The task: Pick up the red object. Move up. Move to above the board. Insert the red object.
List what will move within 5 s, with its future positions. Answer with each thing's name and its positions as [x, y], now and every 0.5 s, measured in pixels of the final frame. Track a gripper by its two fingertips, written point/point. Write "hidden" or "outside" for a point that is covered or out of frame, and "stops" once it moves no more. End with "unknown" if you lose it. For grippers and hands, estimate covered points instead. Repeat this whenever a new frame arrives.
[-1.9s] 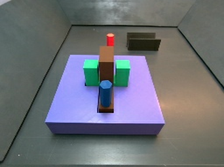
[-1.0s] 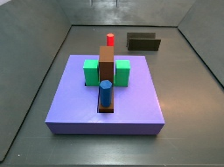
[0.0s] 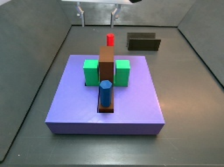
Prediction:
red hexagonal peg: [110, 47] [110, 47] [110, 47] [110, 47] [110, 47] [110, 47] [110, 47] [111, 47] [110, 47] [110, 47] [110, 25]
gripper: [111, 26]/[85, 25] [122, 28]/[95, 28] [123, 36]/[97, 34] [124, 44]/[98, 42] [124, 45]/[99, 43] [123, 45]/[99, 43] [119, 44]/[103, 42] [116, 44]/[105, 43] [117, 44]/[106, 43] [116, 44]/[105, 42] [117, 28]/[106, 27]

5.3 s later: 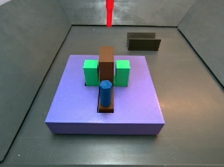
red hexagonal peg: [110, 8] hidden hidden hidden [112, 2] [114, 16] [113, 28] [112, 38] [108, 42] [106, 41] [106, 40]
gripper: outside outside outside outside outside [121, 1]/[104, 2] [123, 25]/[107, 24] [119, 33]/[104, 32] [116, 36]/[101, 35] [115, 36]/[101, 34] [117, 37]/[103, 35]

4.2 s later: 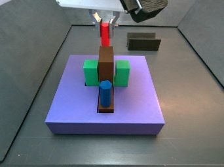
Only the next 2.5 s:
red hexagonal peg: [106, 41] [106, 41] [106, 40] [107, 39] [106, 42] [105, 48]
gripper: [113, 36]/[99, 35] [117, 37]/[103, 35] [115, 36]/[101, 34] [114, 34]/[100, 32] [113, 36]/[99, 34] [112, 45]/[99, 42]

